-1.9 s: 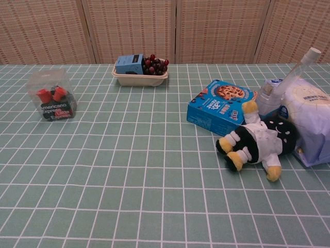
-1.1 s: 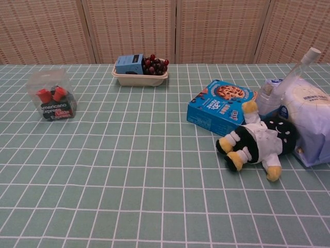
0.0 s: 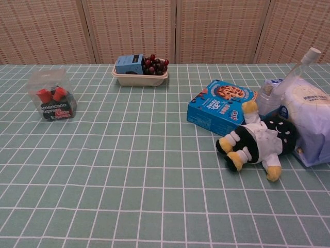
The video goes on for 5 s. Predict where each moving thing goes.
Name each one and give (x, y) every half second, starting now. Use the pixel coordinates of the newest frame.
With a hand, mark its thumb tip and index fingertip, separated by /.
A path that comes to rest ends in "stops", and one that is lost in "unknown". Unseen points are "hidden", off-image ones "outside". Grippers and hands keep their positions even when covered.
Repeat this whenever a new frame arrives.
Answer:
clear test tube with white stopper: (287, 81) (287, 81) (287, 81) (285, 81) (281, 82) stops
right robot hand: outside outside (329, 81)/(319, 53) (328, 82)/(305, 60) (328, 66)/(298, 45) (325, 59)/(304, 37) (322, 65)/(321, 46) (305, 78)/(307, 56) (292, 82)/(295, 61) (280, 85)/(283, 64) (279, 81)/(282, 67)

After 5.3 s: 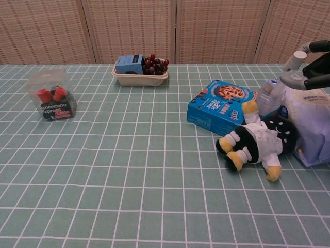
clear test tube with white stopper: (282, 83) (292, 68) (300, 51) (299, 29) (274, 45) (268, 39) (273, 45) (271, 45) (273, 43) (269, 42) (272, 53)
right robot hand: (280, 78)/(284, 69) (292, 60)/(296, 50) (307, 35)/(311, 23) (312, 4)/(316, 0) (282, 26)/(283, 13) (287, 8)/(289, 0) (284, 24)/(282, 9) (282, 23)/(280, 8) (287, 19)/(285, 3) (285, 17)/(283, 0) (273, 45)/(272, 29)

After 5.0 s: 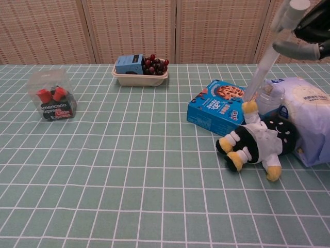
clear test tube with white stopper: (272, 53) (276, 37) (307, 18) (319, 23) (304, 34) (294, 50) (285, 62) (278, 72) (280, 73) (283, 79) (284, 83)
right robot hand: (273, 45)/(272, 29) (298, 7)/(297, 0) (329, 0)/(329, 0) (329, 0)/(329, 0) (315, 10)/(317, 0) (302, 29)/(304, 19) (287, 48)/(289, 38) (280, 60)/(282, 51) (282, 61)/(282, 52) (286, 61)/(284, 48) outside

